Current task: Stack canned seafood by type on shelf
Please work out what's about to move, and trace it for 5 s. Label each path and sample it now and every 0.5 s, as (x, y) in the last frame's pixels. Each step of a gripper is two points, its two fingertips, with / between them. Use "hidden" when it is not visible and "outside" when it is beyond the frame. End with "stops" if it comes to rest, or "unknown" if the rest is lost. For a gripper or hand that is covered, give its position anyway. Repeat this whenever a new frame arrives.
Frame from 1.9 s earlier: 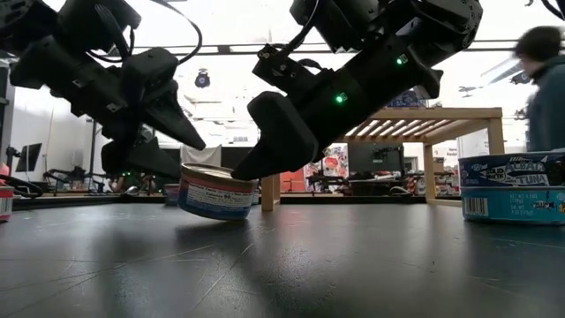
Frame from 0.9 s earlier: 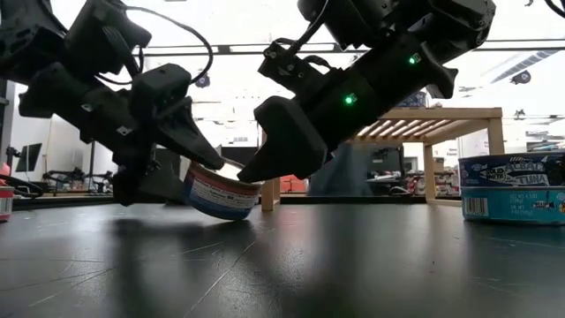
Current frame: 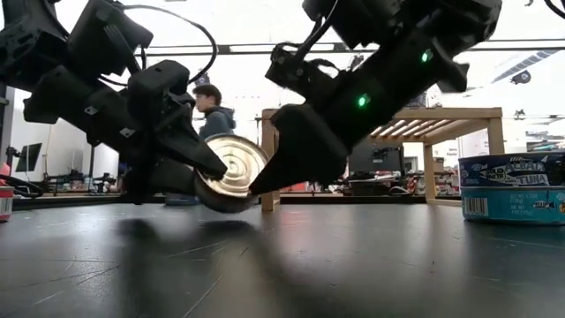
orange and blue salmon can: (231, 173) (236, 111) (227, 47) (228, 28) (230, 14) (236, 11) (245, 11) (253, 10) (267, 15) (288, 28) (301, 42)
left gripper: (225, 172)/(211, 192) (229, 102)/(215, 131) (238, 26)/(231, 64) (233, 5)/(227, 49) (233, 0)/(231, 36) (233, 0)/(233, 33) (226, 0)/(240, 31) (219, 0)/(246, 29) (215, 0)/(249, 29) (216, 0)/(247, 31) (220, 14)/(243, 44)
right gripper: (250, 189)/(253, 192) (260, 104)/(264, 106) outside (313, 0)/(312, 3) (272, 0)/(269, 20) (256, 0)/(256, 33) (258, 0)/(260, 27) (259, 0)/(265, 22) (269, 3)/(276, 22) (289, 11)/(297, 29) (305, 24)/(310, 42)

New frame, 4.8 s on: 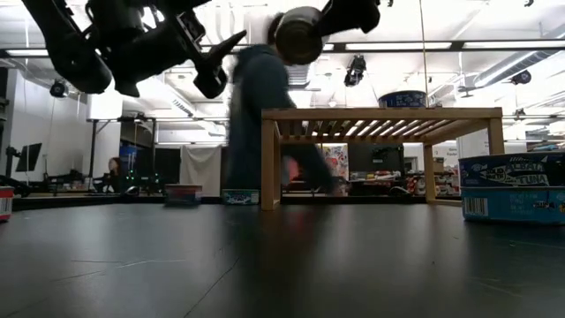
orange and blue salmon can: (300, 35) (303, 53) (305, 71) (305, 86) (305, 91) (304, 91) (303, 91) (302, 92) (303, 94) stops
left gripper: (217, 0)/(246, 33) (223, 36)/(237, 61) (230, 72)/(228, 90) (225, 58)/(224, 78) (228, 47)/(230, 70) (233, 49)/(234, 72) (239, 53)/(239, 77) (244, 57)/(244, 81) stops
right gripper: (302, 16)/(310, 34) (309, 36)/(311, 53) (315, 56)/(312, 73) (316, 71)/(312, 90) (316, 75)/(312, 95) (315, 76)/(311, 95) (315, 78)/(309, 97) (314, 80)/(308, 99) (309, 75)/(305, 89) (302, 69)/(303, 76) (299, 65)/(303, 68)

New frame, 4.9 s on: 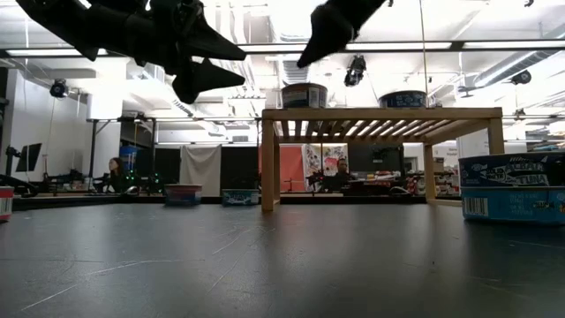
left gripper: (246, 56)/(245, 80) (246, 56)/(245, 81) (246, 57)/(245, 82) (246, 58)/(245, 82) (246, 58)/(245, 83) (245, 58)/(244, 83) (245, 58)/(244, 84) (244, 56)/(243, 83) (240, 45)/(241, 75) (240, 38)/(244, 69) (254, 58)/(257, 88)
right gripper: (298, 64)/(301, 66) (307, 72)/(311, 74) (317, 80)/(321, 82) (325, 87)/(329, 89) (326, 88)/(330, 90) (328, 90)/(332, 92) (330, 92)/(335, 93) (344, 82)/(349, 85) (377, 69)/(381, 71) (447, 96)/(451, 98) (478, 125)/(484, 126)

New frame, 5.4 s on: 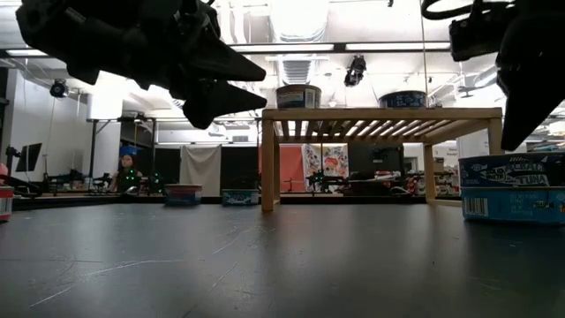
dark blue albacore tuna can: (516, 170) (480, 170) (459, 169) (458, 168) (455, 168) (450, 168) (440, 167) (440, 166) (448, 166) stops
teal tuna can: (518, 205) (482, 206) (462, 207) (460, 207) (457, 207) (453, 207) (442, 208) (442, 208) (450, 208) stops
left gripper: (266, 74)/(267, 102) (272, 70)/(275, 100) (294, 75)/(296, 104) (342, 97)/(337, 120) (385, 125)/(377, 139) (394, 149)/(392, 154) (394, 164)/(391, 169) (398, 163)/(395, 168) (403, 155)/(401, 160) (408, 141)/(406, 147) (419, 131)/(416, 137)
right gripper: (502, 148)/(510, 149) (457, 147)/(464, 150) (452, 136)/(458, 140) (486, 145)/(492, 148) (485, 155)/(492, 157) (476, 152)/(484, 154) (464, 150)/(471, 152) (457, 142)/(464, 145) (458, 119)/(465, 126) (471, 117)/(483, 131) (464, 120)/(484, 141)

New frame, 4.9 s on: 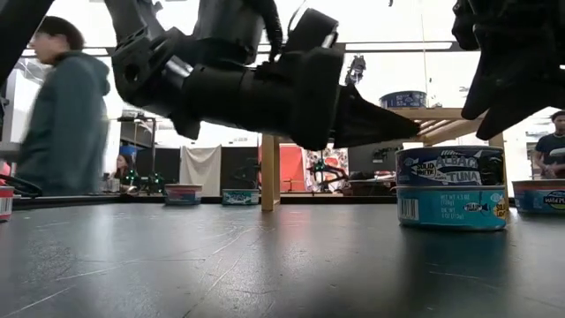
dark blue albacore tuna can: (450, 166) (450, 159) (449, 153) (438, 147) (427, 143) stops
left gripper: (420, 127)/(418, 133) (412, 148)/(411, 154) (412, 152)/(410, 157) (410, 165)/(408, 171) (406, 180)/(403, 185) stops
right gripper: (464, 117)/(481, 138) (462, 132)/(496, 152) (451, 124)/(492, 147) (447, 132)/(476, 156) (467, 137)/(476, 166) (512, 115)/(519, 163) (441, 19)/(444, 62) (417, 33)/(417, 81) (416, 46)/(416, 95) (412, 102)/(426, 106) (413, 104)/(434, 105)

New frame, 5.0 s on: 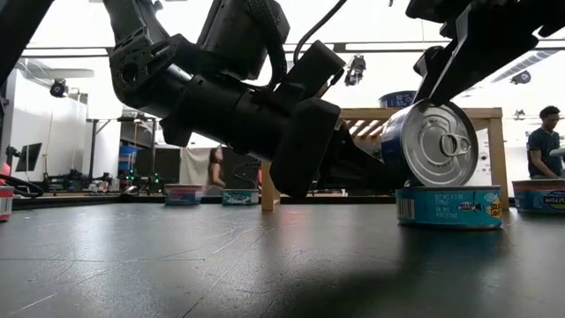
dark blue albacore tuna can: (430, 143) (436, 143) (439, 129) (415, 65) (348, 29) (362, 46) (383, 58) (385, 39) (397, 56) (401, 71) (398, 80)
left gripper: (406, 180)/(403, 185) (410, 170)/(407, 177) (408, 174)/(405, 181) (398, 160)/(395, 166) (357, 83)/(355, 88) (286, 26)/(284, 35) (270, 23)/(269, 31) stops
right gripper: (413, 104)/(434, 105) (411, 117)/(437, 141) (414, 95)/(425, 115) (405, 40)/(402, 48) (352, 32)/(342, 16) (365, 52)/(356, 36) (386, 64)/(377, 49) (388, 47)/(386, 27) (402, 63)/(395, 45) (409, 75)/(397, 61) (407, 84)/(392, 72)

